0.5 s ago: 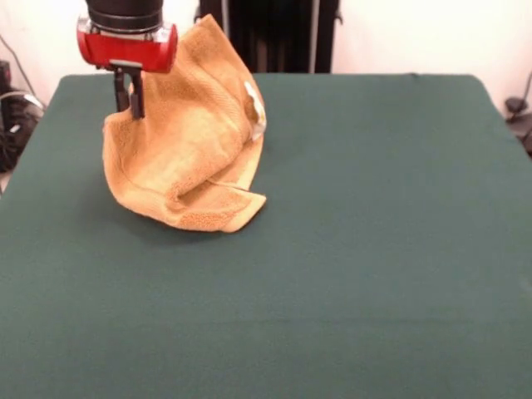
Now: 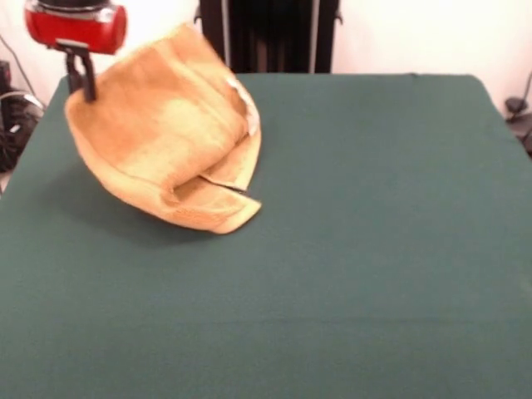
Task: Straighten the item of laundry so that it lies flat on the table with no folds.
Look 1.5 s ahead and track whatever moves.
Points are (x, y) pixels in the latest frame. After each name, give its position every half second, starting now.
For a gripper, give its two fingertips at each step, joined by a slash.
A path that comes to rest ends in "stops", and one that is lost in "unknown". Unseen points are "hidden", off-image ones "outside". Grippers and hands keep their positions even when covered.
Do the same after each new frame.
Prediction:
orange towel: (172, 131) (130, 143) stops
gripper: (85, 102)/(85, 102) (55, 88)/(55, 88) (57, 88)/(57, 88) (62, 91)/(62, 91)

